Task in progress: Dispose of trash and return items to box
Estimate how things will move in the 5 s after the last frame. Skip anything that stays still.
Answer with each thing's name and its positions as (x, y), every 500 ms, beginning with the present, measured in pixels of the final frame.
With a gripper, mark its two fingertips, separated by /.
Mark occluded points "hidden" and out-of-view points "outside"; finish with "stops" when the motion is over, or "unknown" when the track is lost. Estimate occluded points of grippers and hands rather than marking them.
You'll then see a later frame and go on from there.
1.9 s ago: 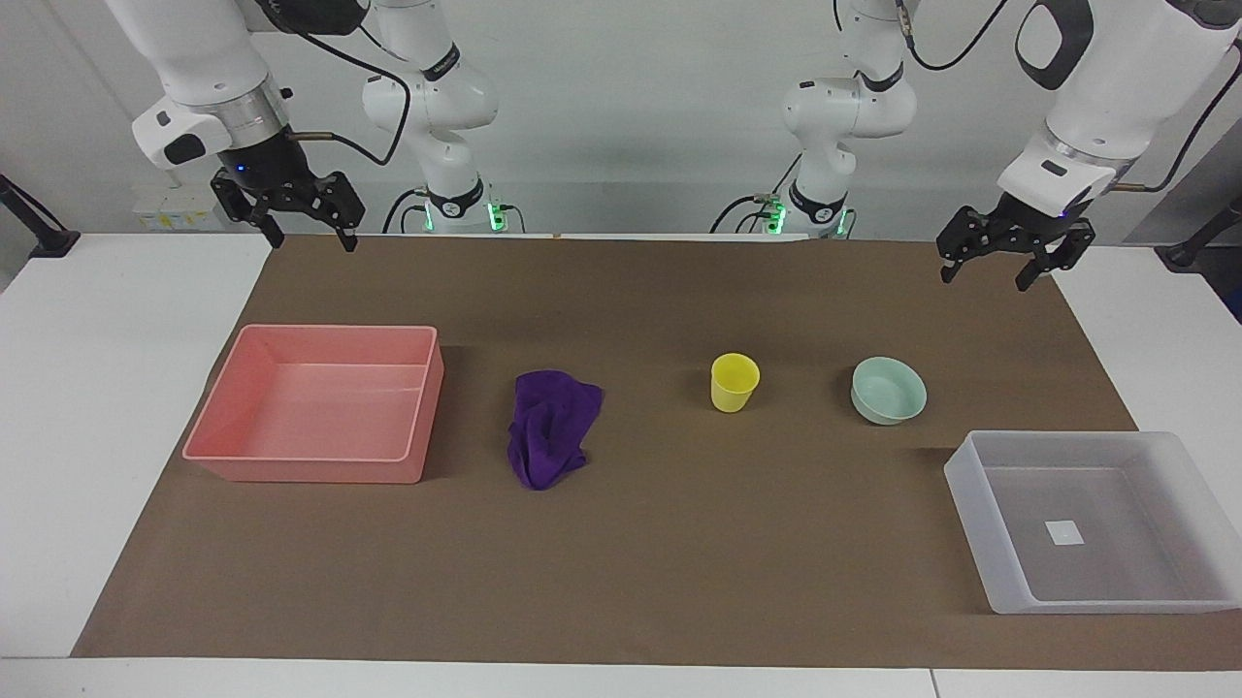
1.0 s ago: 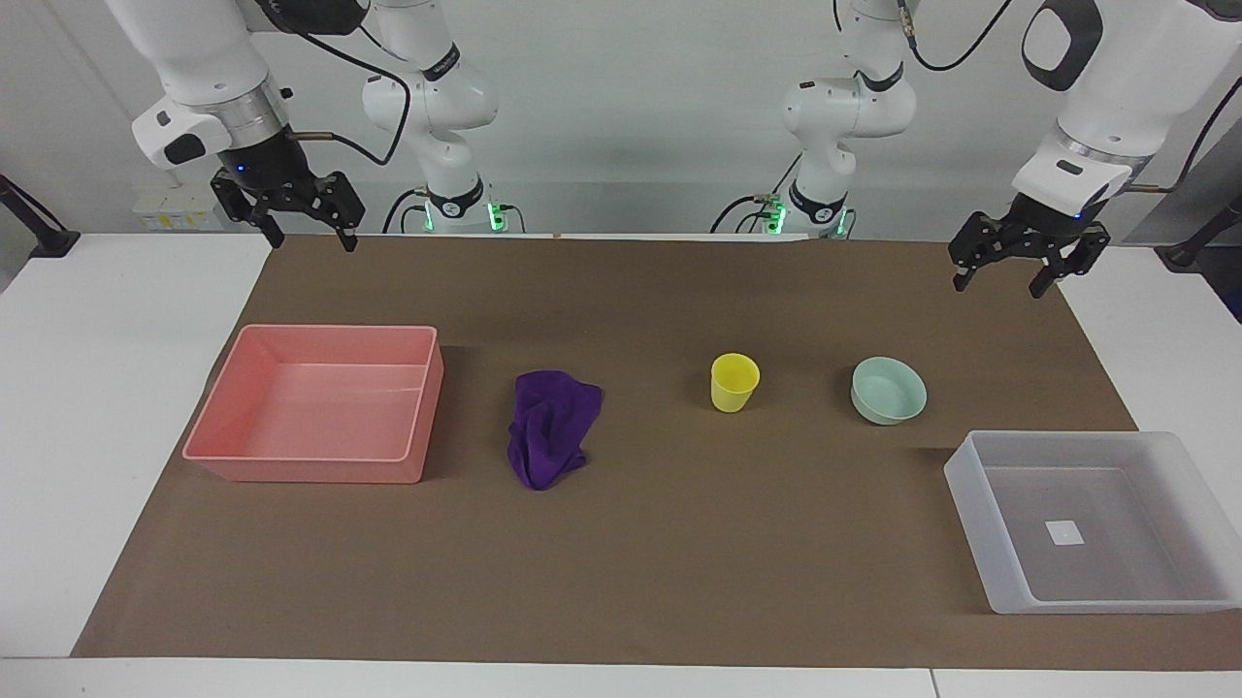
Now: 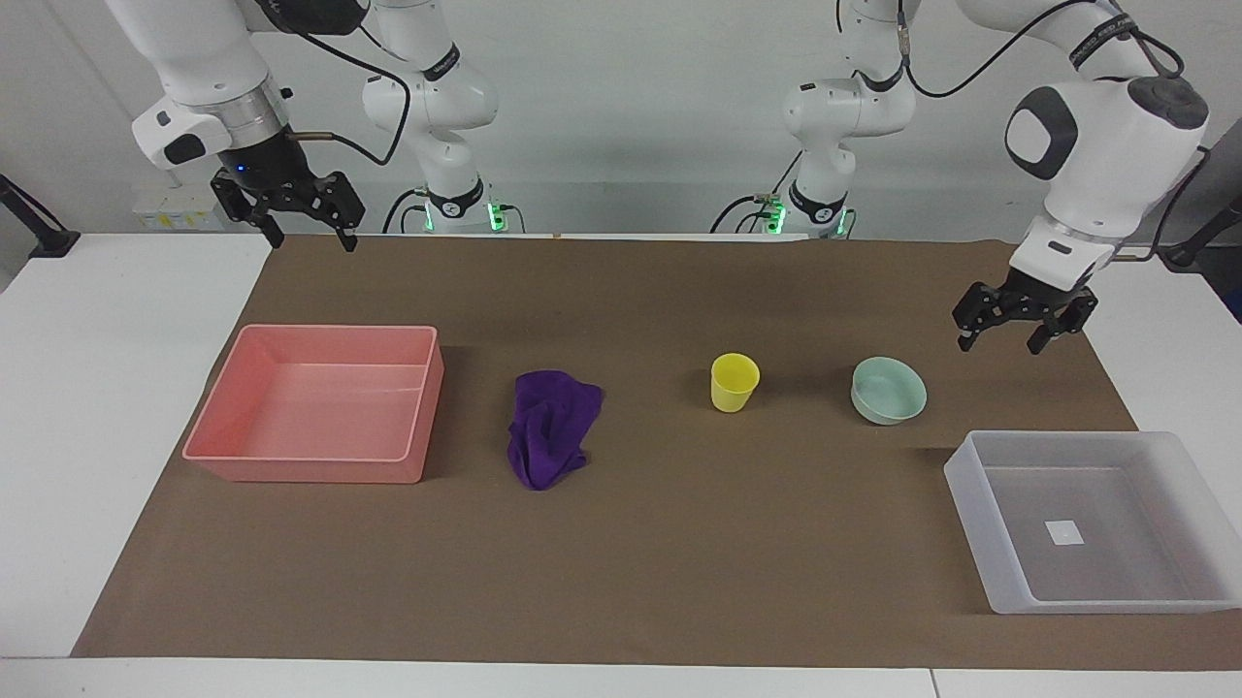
pale green bowl: (889, 390) (889, 390) (888, 390) (892, 390) (918, 392) (980, 419) (1046, 462) (1091, 504) (1094, 532) (1094, 542) (1093, 545)
purple cloth: (551, 425) (551, 425) (551, 425) (551, 425) (551, 425) (551, 425) (551, 425) (551, 426) (551, 429) (540, 415) (494, 383)
robot's left gripper: (952, 372)/(1012, 373) (919, 389)/(973, 390) (902, 392)/(947, 392) (914, 395)/(917, 395) (953, 393)/(955, 393) (1020, 421)/(1021, 420) (1107, 470)/(1108, 469) (1125, 515)/(1126, 515) (1131, 526)/(1132, 526) (1111, 538)/(1141, 531) (1115, 508)/(1176, 499)
robot's right gripper: (281, 242)/(348, 246) (281, 242)/(348, 246) (281, 242)/(348, 246) (281, 242)/(348, 246) (294, 262)/(361, 264) (393, 345)/(458, 345) (468, 424)/(528, 422) (514, 446)/(570, 442) (525, 452)/(552, 450) (527, 433)/(532, 432) (486, 378)/(492, 378)

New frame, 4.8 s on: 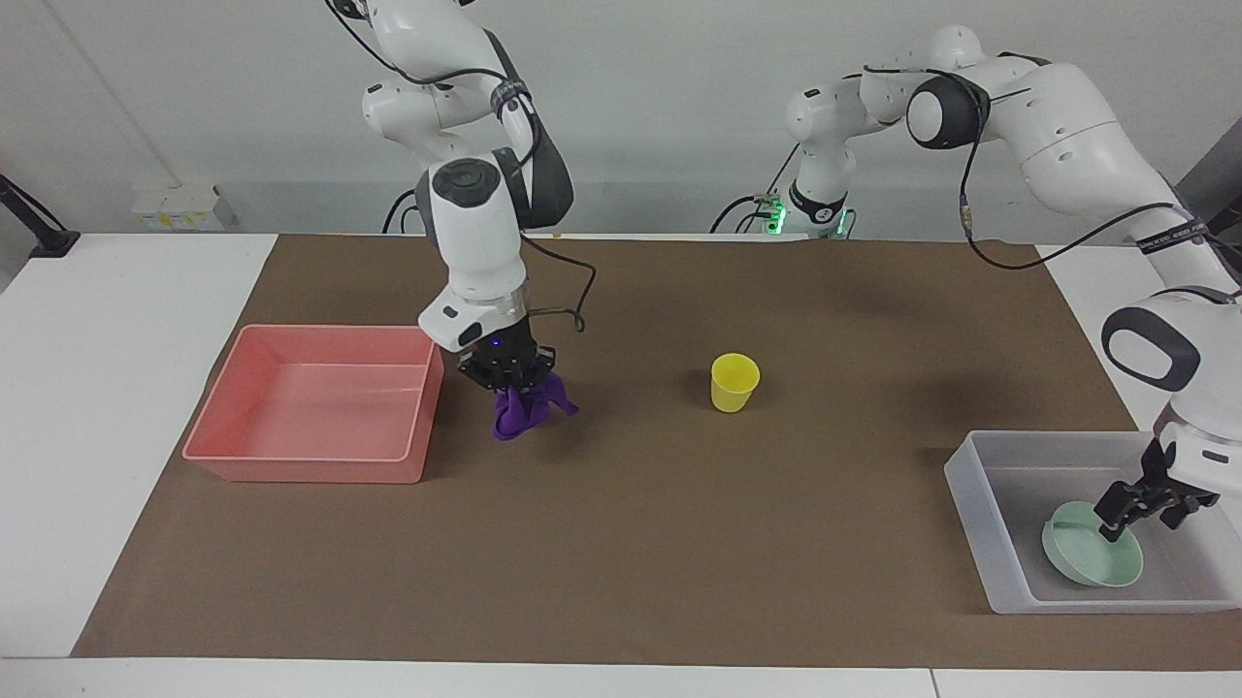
purple cloth: (528, 401) (451, 360) (359, 363) (328, 390) (356, 402) stops
yellow cup: (734, 382) (734, 382) (734, 382) (734, 382) (734, 382) (737, 384) (786, 402) (910, 432) (1054, 479) (1103, 508) (1109, 528)
robot's left gripper: (1113, 534)/(1166, 523) (1052, 444)/(1119, 442) (885, 362)/(945, 367) (781, 364)/(837, 369) (740, 370)/(792, 376) (744, 393)/(761, 394) (785, 408)/(787, 408) (932, 440)/(934, 439) (1089, 479)/(1092, 479) (1127, 531)/(1130, 530) (1142, 522)/(1145, 522)
robot's right gripper: (512, 403)/(517, 403) (438, 359)/(443, 359) (313, 364)/(319, 364) (304, 397)/(309, 397) (325, 418)/(330, 418) (318, 422)/(345, 424) (302, 375)/(360, 381) (299, 316)/(362, 322) (279, 255)/(345, 262) (273, 250)/(339, 257) (257, 248)/(324, 256)

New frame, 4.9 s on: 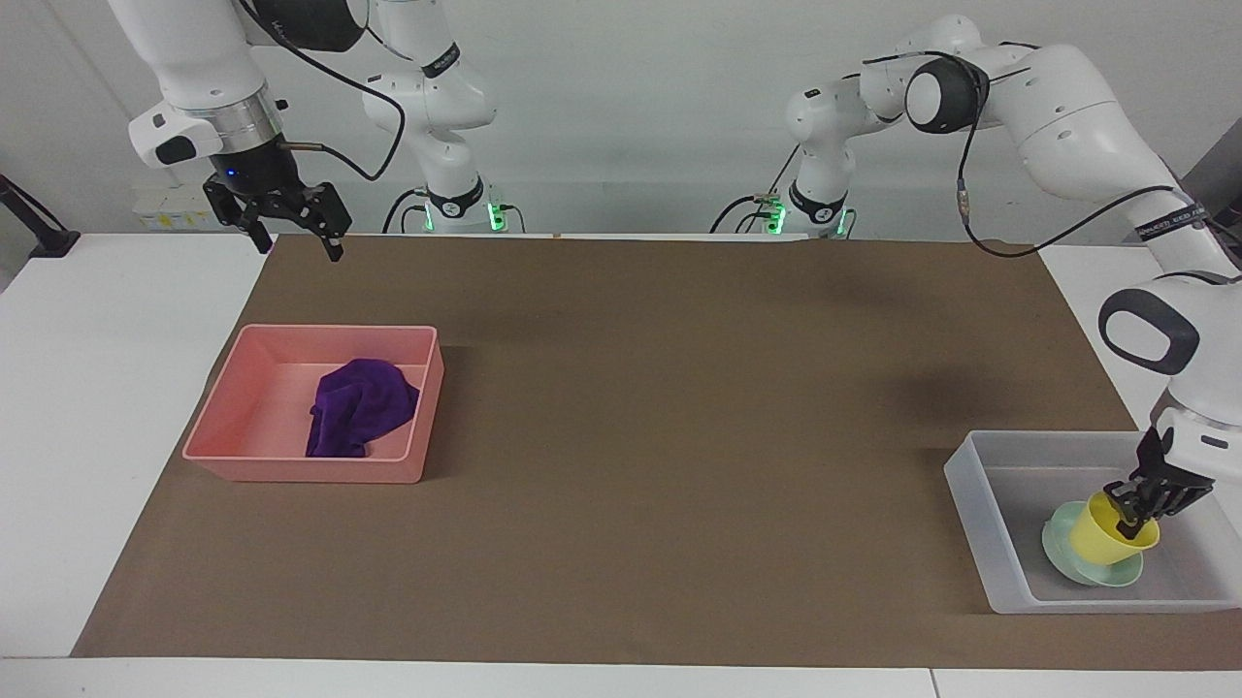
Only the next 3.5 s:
robot's left gripper: (1143, 525)/(1145, 525) (1120, 523)/(1123, 523) (1107, 524)/(1118, 522) (1093, 518)/(1150, 512) (1047, 469)/(1121, 474) (949, 389)/(1020, 397) (936, 320)/(1010, 327) (937, 292)/(1010, 300)
robot's right gripper: (256, 244)/(323, 253) (270, 251)/(338, 258) stops

